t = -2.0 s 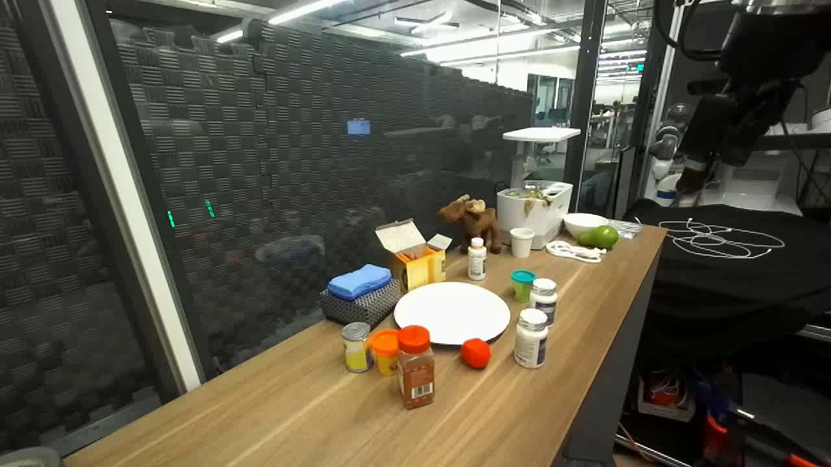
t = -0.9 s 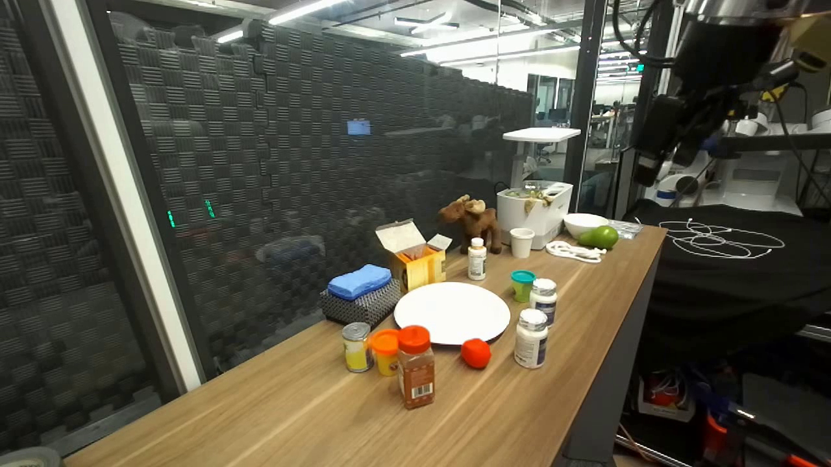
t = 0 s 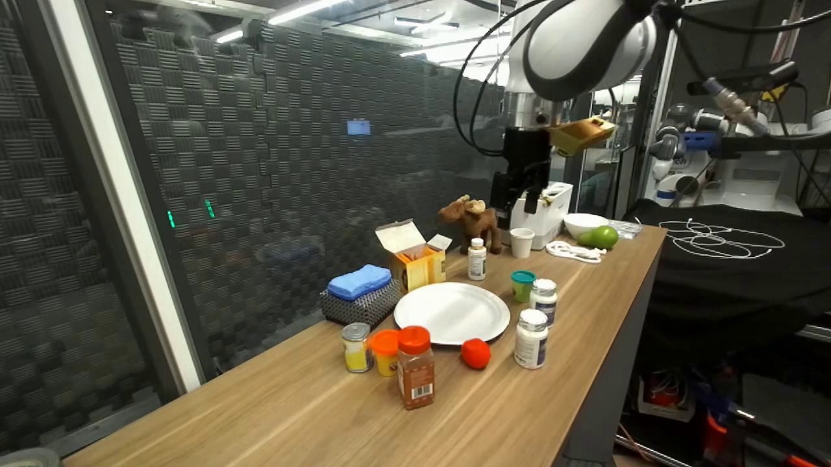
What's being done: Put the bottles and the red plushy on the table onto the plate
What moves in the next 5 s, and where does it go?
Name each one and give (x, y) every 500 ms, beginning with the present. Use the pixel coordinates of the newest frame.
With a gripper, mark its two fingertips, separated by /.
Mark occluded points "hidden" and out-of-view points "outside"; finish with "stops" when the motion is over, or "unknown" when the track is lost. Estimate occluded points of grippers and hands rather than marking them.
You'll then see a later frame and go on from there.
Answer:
slim white pill bottle: (476, 259) (476, 259) (476, 259) (476, 259) (476, 259) (473, 254) (462, 236) (444, 266) (428, 294) stops
gripper: (529, 213)/(505, 228) (495, 221)/(473, 236) (496, 227)/(475, 240) (489, 236)/(471, 247) (485, 244)/(478, 248) (483, 241)/(475, 246) (471, 216)/(464, 221) (452, 244)/(444, 251) (438, 271)/(429, 278) (443, 272)/(433, 280) (459, 230)/(431, 243)

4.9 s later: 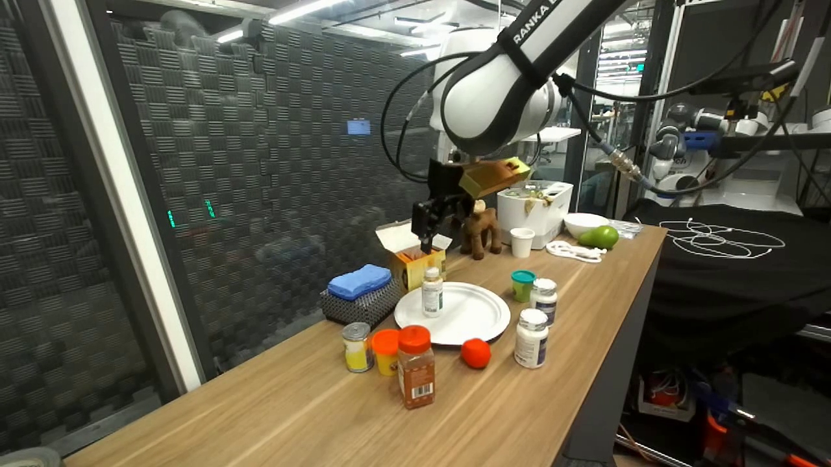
green tub with teal lid: (522, 285) (522, 285) (522, 285) (522, 285) (522, 285) (523, 285) (528, 283) (496, 257) (480, 261) (489, 276) (493, 277)
gripper: (454, 239)/(428, 252) (523, 212)/(491, 224) (564, 245)/(530, 258) (550, 260)/(514, 269) (550, 273)/(514, 283) (539, 275)/(510, 283) (537, 273)/(518, 278) (510, 242)/(492, 248) (479, 255)/(463, 263) (494, 262)/(478, 270) (506, 270)/(486, 278)

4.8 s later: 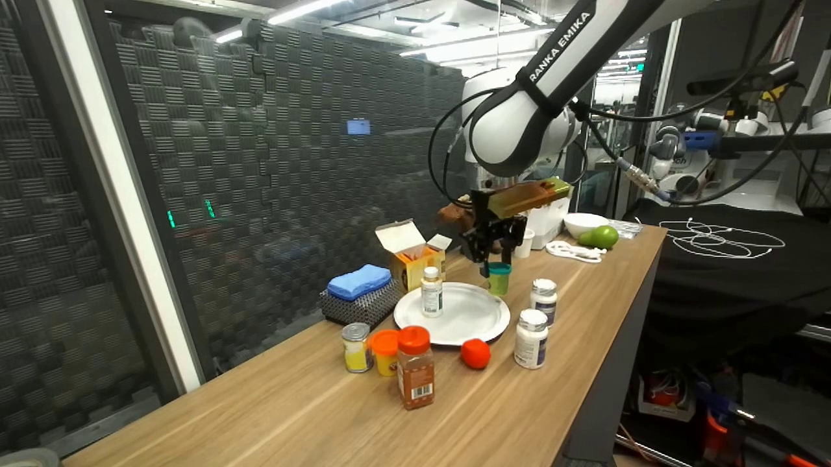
green tub with teal lid: (499, 279) (484, 275) (473, 280) (462, 286) (451, 290) (445, 288) stops
gripper: (506, 267)/(487, 276) (497, 265)/(475, 272) (484, 263)/(461, 268) (472, 278)/(449, 281) (467, 280)/(444, 282) (460, 280)/(438, 281) (462, 279)/(433, 281) (469, 231)/(430, 234) (503, 187)/(460, 191) (561, 204)/(516, 208) (581, 248)/(536, 255)

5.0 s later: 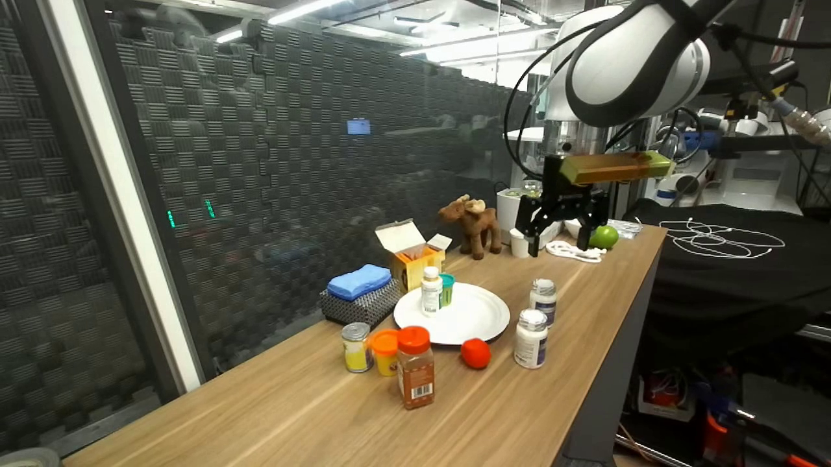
white bottle with purple label: (543, 302) (543, 302) (543, 302) (542, 298) (523, 256) (497, 265) (491, 282) (480, 276) (474, 279) (472, 287) (471, 289)
gripper: (581, 248)/(536, 255) (575, 275)/(532, 283) (564, 288)/(528, 296) (553, 284)/(532, 287) (534, 241)/(514, 244) (508, 250)/(487, 253) (500, 266)/(480, 269) (491, 261)/(471, 263) (485, 262)/(465, 264) (484, 273)/(463, 274) (482, 274)/(462, 276)

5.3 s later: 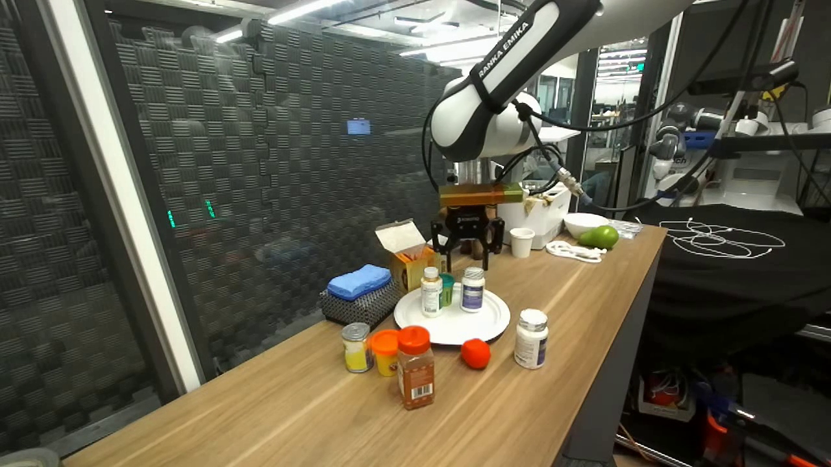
white bottle with purple label: (531, 339) (531, 339) (531, 339) (531, 339) (531, 339) (531, 339) (529, 336) (522, 323) (515, 305) (509, 295) (501, 298)
gripper: (485, 269)/(453, 272) (488, 223)/(446, 225) (531, 199)/(486, 205) (561, 253)/(516, 267) (565, 291)/(524, 308) (565, 310)/(526, 327) (547, 322)/(529, 331) (537, 316)/(519, 324) (526, 276)/(509, 285) (518, 273)/(502, 281) (516, 285)/(498, 292)

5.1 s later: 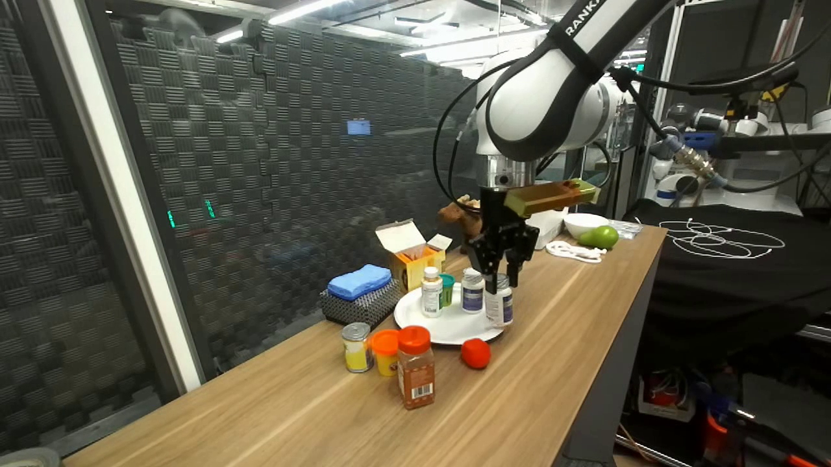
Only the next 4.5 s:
white bottle with purple label: (499, 300) (489, 302) (482, 303) stops
gripper: (512, 285)/(494, 292) (503, 288)/(486, 294) (496, 289)/(478, 295) (493, 286)/(471, 292) (502, 251)/(464, 262) (480, 231)/(443, 250) (434, 257)/(397, 281) (406, 277)/(370, 304) (393, 298)/(358, 329) (384, 312)/(349, 345)

